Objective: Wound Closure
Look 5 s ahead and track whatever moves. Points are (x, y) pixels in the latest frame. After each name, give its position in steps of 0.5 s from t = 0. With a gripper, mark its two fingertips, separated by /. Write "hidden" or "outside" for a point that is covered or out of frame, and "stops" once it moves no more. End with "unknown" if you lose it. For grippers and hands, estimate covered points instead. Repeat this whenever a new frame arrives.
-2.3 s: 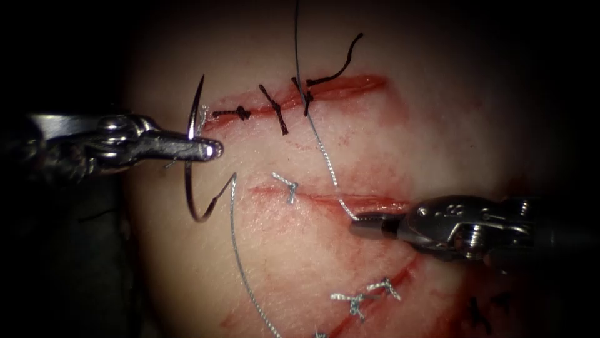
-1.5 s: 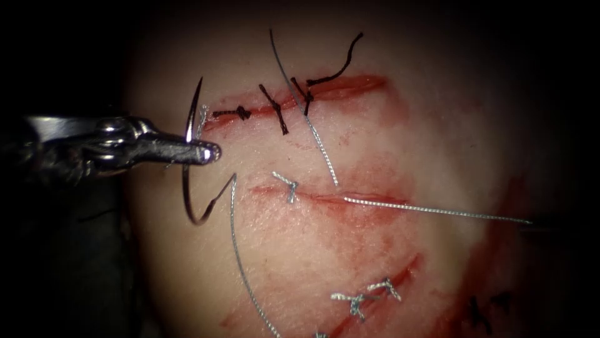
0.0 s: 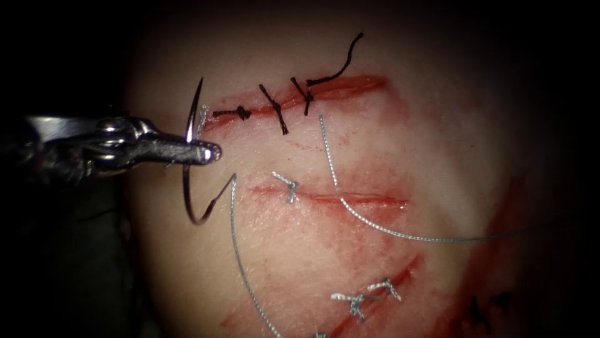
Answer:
curved suture needle: (187, 157) (242, 199) (289, 227) (315, 244) (318, 245) (323, 245) (356, 226) (469, 149) (459, 152) (448, 155) (444, 157)
pale blue suture thread: (352, 225) (350, 214) (339, 190) (336, 175) (337, 175) (338, 175) (342, 177) (353, 181) (347, 184) (340, 187) (341, 188)
left gripper: (219, 151)/(217, 155) (274, 229)/(268, 246) (323, 283)/(314, 303) (349, 302)/(339, 322) (353, 303)/(344, 323) (358, 303)/(349, 323) (334, 254)/(328, 301) (235, 71)/(240, 209) (272, 132)/(275, 215) (310, 194)/(309, 221) (334, 217)/(332, 221)
right gripper: outside outside (449, 154)/(452, 174) (343, 197)/(348, 219) (321, 189)/(328, 211) (306, 182)/(312, 201) (346, 160)/(345, 168) (477, 73)/(476, 84) (467, 74)/(468, 86) (458, 75)/(459, 88) (454, 77)/(456, 91)

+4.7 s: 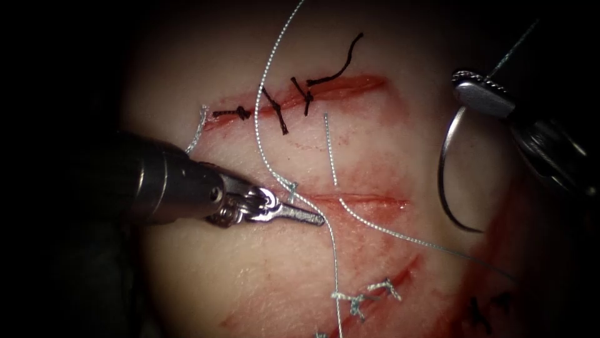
curved suture needle: (444, 156) (444, 158) (444, 160) (467, 150) hidden hidden hidden (520, 122) (511, 126) (505, 131) (500, 135)
pale blue suture thread: (337, 188) (343, 189) (349, 190) (370, 183) (372, 186) (366, 190) (353, 191) stops
left gripper: (324, 219)/(322, 223) (341, 215)/(339, 220) (357, 211)/(355, 216) (425, 258)/(424, 267) outside outside (272, 270)/(270, 275) (250, 204)/(250, 196) (279, 217)/(280, 209) (277, 220)/(278, 213) (292, 222)/(294, 217)
right gripper: (454, 76)/(456, 89) (454, 78)/(456, 92) (454, 80)/(456, 94) (477, 70)/(479, 82) outside outside outside (544, 43)/(544, 53) (530, 47)/(529, 58) (520, 54)/(520, 66) (514, 60)/(515, 72)

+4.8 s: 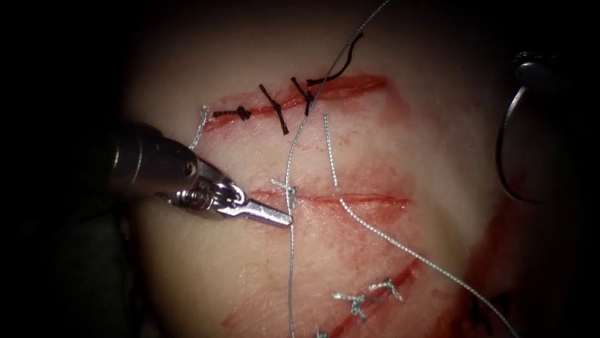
curved suture needle: (501, 134) (499, 137) (498, 140) (498, 141) (497, 140) (454, 140) (398, 152) (378, 163) (371, 169) stops
pale blue suture thread: (353, 188) (355, 188) (358, 188) (368, 189) (416, 200) (400, 195) (395, 194) stops
left gripper: (290, 226)/(292, 221) (295, 215)/(298, 210) (314, 224)/(316, 218) (343, 217)/(345, 213) (447, 265)/(449, 261) (322, 227)/(332, 261) (298, 192)/(315, 244) (320, 194)/(331, 226) (327, 206)/(325, 212) (343, 196)/(342, 202) (334, 203)/(332, 208)
right gripper: (515, 58)/(516, 70) (512, 62)/(513, 74) (512, 64)/(513, 76) (511, 66)/(512, 78) (510, 64)/(512, 76) (473, 65)/(471, 78) (419, 78)/(413, 93) (395, 90)/(388, 105) (386, 95)/(380, 110) (389, 91)/(382, 106) (390, 91)/(383, 107)

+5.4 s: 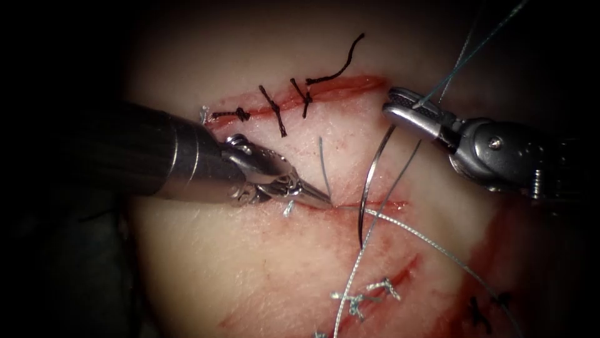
curved suture needle: (373, 167) (373, 167) (352, 166) (340, 148) (350, 138) (339, 156) (338, 160) (337, 164) (336, 167) (337, 170) (338, 164)
pale blue suture thread: (391, 192) (390, 192) (383, 195) (381, 191) (371, 188) (369, 186) (369, 186) (368, 186) (367, 186) (367, 186) (364, 182)
left gripper: (332, 202)/(330, 207) (326, 206)/(323, 211) (320, 213)/(317, 217) (324, 207)/(321, 209) (318, 207)/(314, 209) (322, 207)/(318, 209) (322, 206)/(318, 209) (322, 205)/(318, 208) (322, 205)/(319, 207) (323, 206)/(320, 208) (321, 201)/(317, 204)
right gripper: (390, 92)/(383, 108) (390, 91)/(383, 107) (364, 93)/(357, 109) (344, 78)/(339, 95) (350, 74)/(344, 90) (336, 93)/(330, 109) (334, 97)/(329, 112) (332, 100)/(327, 116) (332, 102)/(327, 117) (335, 105)/(331, 121) (337, 93)/(333, 109)

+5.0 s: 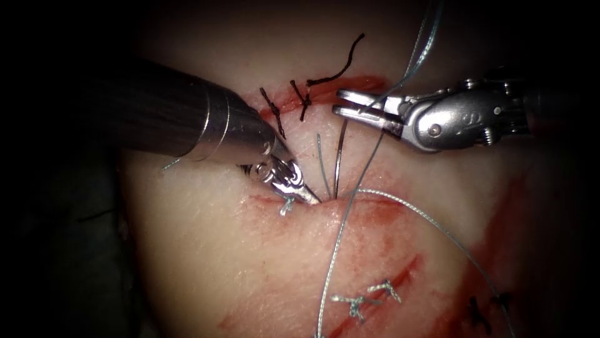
curved suture needle: (338, 164) (339, 164) (339, 160) (340, 159) (340, 159) (342, 159) (345, 159) (343, 163) (340, 167) (337, 185) (334, 198)
right gripper: (337, 93)/(333, 109) (339, 92)/(334, 108) (340, 88)/(335, 104) (342, 85)/(337, 101) (345, 83)/(339, 99) (349, 81)/(343, 97) (352, 83)/(346, 97) (347, 92)/(342, 105) (342, 102)/(338, 113) (331, 133)/(329, 140) (325, 158)/(323, 163)

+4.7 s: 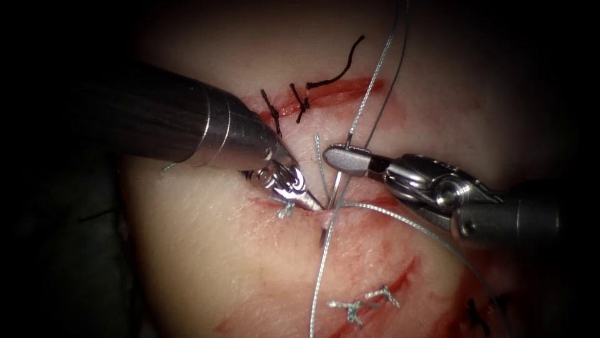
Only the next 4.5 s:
curved suture needle: (335, 195) (334, 199) (336, 190) (334, 193) (333, 194) (331, 196) (326, 198) (322, 189) (310, 157) (276, 115)
pale blue suture thread: (352, 190) (356, 190) (356, 188) (356, 188) (356, 188) (356, 189) (359, 187) (371, 187) (387, 192) (398, 192)
left gripper: (323, 207)/(320, 211) (323, 207)/(320, 211) (290, 160)/(278, 226) (317, 184)/(301, 240) (333, 197)/(312, 251) (337, 218)/(322, 255) (341, 227)/(334, 246) (346, 188)/(342, 200) (330, 109)/(330, 123) (283, 17)/(289, 39)
right gripper: (325, 150)/(323, 156) (324, 162)/(322, 167) (326, 159)/(325, 163) (324, 161)/(323, 165) (323, 163)/(322, 167) (321, 164)/(320, 168) (320, 163)/(314, 174) (338, 129)/(319, 155) (342, 102)/(322, 129) (289, 148)/(287, 160)

